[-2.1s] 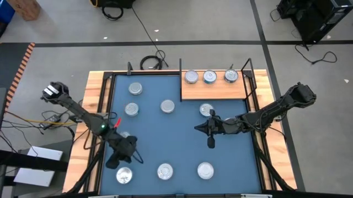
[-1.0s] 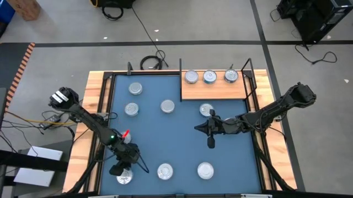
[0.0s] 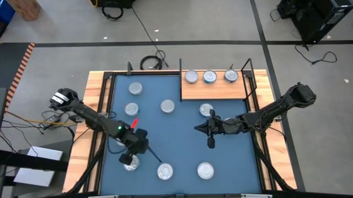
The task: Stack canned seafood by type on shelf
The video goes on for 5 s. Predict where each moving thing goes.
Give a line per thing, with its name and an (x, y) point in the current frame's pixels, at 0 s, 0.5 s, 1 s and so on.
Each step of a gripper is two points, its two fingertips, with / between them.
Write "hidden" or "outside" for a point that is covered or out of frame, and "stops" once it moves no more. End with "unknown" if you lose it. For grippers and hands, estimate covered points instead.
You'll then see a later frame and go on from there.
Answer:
silver seafood can: (131, 163) (135, 160) (139, 158) (150, 149) (161, 143) (166, 139) (169, 136) (169, 133) stops
robot's left gripper: (140, 153)/(140, 153) (131, 160)/(131, 160) (139, 154)/(139, 154) (151, 144)/(151, 144) (165, 138)/(165, 138) (172, 130)/(172, 130) (162, 135)/(161, 136) (165, 134)/(162, 136) (165, 133)/(164, 134) stops
robot's right gripper: (194, 128)/(194, 128) (194, 128)/(194, 128) (194, 128)/(194, 128) (194, 128)/(194, 128) (195, 128)/(195, 128) (195, 128)/(195, 128) (195, 129)/(195, 127) (195, 129)/(195, 127) (195, 128)/(195, 127) (195, 128)/(195, 126) (182, 136)/(183, 129)

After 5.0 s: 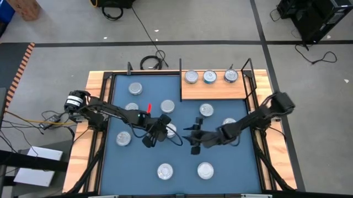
silver seafood can: (169, 131) (169, 130) (170, 129) (171, 128) (171, 127) (173, 124) (185, 112) (201, 94) (208, 80) (210, 76) (211, 75)
robot's left gripper: (165, 135)/(165, 135) (166, 134)/(166, 134) (168, 132)/(168, 132) (169, 132)/(169, 132) (172, 130)/(172, 131) (170, 125)/(169, 130) (167, 121)/(166, 126) stops
robot's right gripper: (182, 136)/(183, 129) (174, 139)/(174, 129) (173, 137)/(173, 128) (173, 134)/(173, 126) (173, 132)/(173, 128) (174, 131)/(174, 127) (185, 120)/(185, 116) (206, 99)/(207, 95) (209, 85)/(209, 81) (211, 81)/(211, 77) (210, 80)/(211, 76)

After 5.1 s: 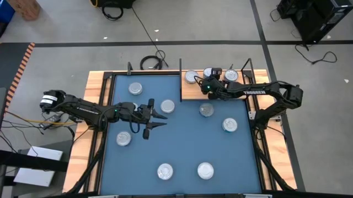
robot's left gripper: (167, 119)/(166, 124) (167, 119)/(166, 124) (167, 119)/(166, 124) (167, 119)/(166, 124) (167, 119)/(166, 124) (167, 119)/(166, 124) (167, 120)/(166, 124) (166, 123)/(166, 123) (159, 112)/(159, 112) (144, 87)/(144, 87) (137, 86)/(137, 86)
robot's right gripper: (210, 80)/(211, 76) (211, 80)/(211, 76) (211, 79)/(212, 75) (211, 80)/(212, 74) (212, 80)/(212, 73) (213, 82)/(214, 76) (208, 82)/(209, 80) (198, 99)/(198, 99) (198, 115)/(198, 114) (200, 118)/(200, 118) (200, 118)/(200, 118)

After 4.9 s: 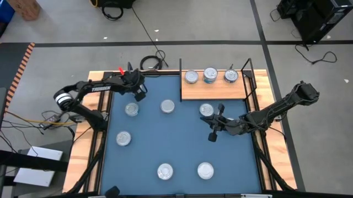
silver seafood can: hidden hidden (150, 110) (155, 124) (161, 133) (166, 136) stops
robot's left gripper: (137, 86)/(137, 86) (144, 94)/(144, 94) (151, 108)/(151, 108) (156, 125)/(156, 125) (162, 133)/(162, 133) (168, 135)/(168, 136) (163, 128)/(163, 128) (160, 131)/(160, 131) (160, 140)/(160, 141) stops
robot's right gripper: (200, 118)/(200, 118) (200, 118)/(200, 118) (200, 119)/(201, 118) (201, 121)/(201, 121) (200, 122)/(200, 122) (200, 124)/(200, 124) (191, 132)/(191, 132) (176, 139)/(176, 139) stops

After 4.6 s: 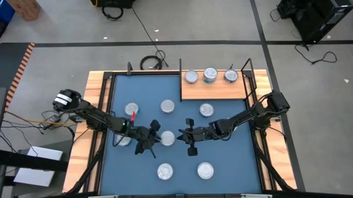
silver seafood can: (167, 138) (167, 137) (168, 135) (168, 132) (168, 132) (168, 132) (170, 130) (171, 129) (172, 128) stops
robot's left gripper: (161, 139)/(160, 141) (162, 138)/(160, 140) (161, 138)/(161, 138) (165, 138)/(165, 138) (164, 138)/(164, 138) (167, 136)/(166, 139) (169, 136)/(169, 136) (168, 137)/(168, 137) (172, 133)/(172, 133) stops
robot's right gripper: (177, 139)/(177, 138) (177, 139)/(177, 138) (177, 139)/(177, 138) (177, 138)/(177, 138) (177, 138)/(177, 134) (177, 138)/(177, 132) (177, 138)/(177, 132) (178, 136)/(179, 129) (178, 139)/(178, 129) (173, 136)/(173, 127) (173, 133)/(173, 125)

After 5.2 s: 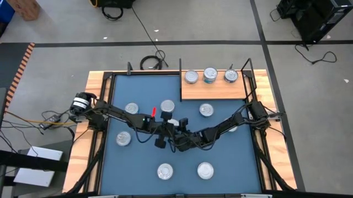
silver seafood can: (172, 126) (172, 126) (172, 127) (171, 129) (170, 131) (174, 118) (185, 103) (195, 87) (194, 74) stops
robot's left gripper: (173, 131)/(173, 131) (174, 130)/(173, 133) (168, 125)/(167, 132) (169, 127)/(168, 134) (170, 129)/(169, 134) (173, 118)/(172, 123) (183, 102)/(183, 107) (195, 87)/(195, 91) (194, 73)/(194, 78) stops
robot's right gripper: (173, 132)/(173, 126) (173, 131)/(173, 126) (173, 133)/(173, 128) (172, 135)/(172, 130) (171, 136)/(172, 131) (178, 134)/(180, 126) (196, 126)/(199, 121) (208, 119)/(208, 119) (210, 120)/(210, 120) (210, 118)/(210, 118) (212, 115)/(212, 115)

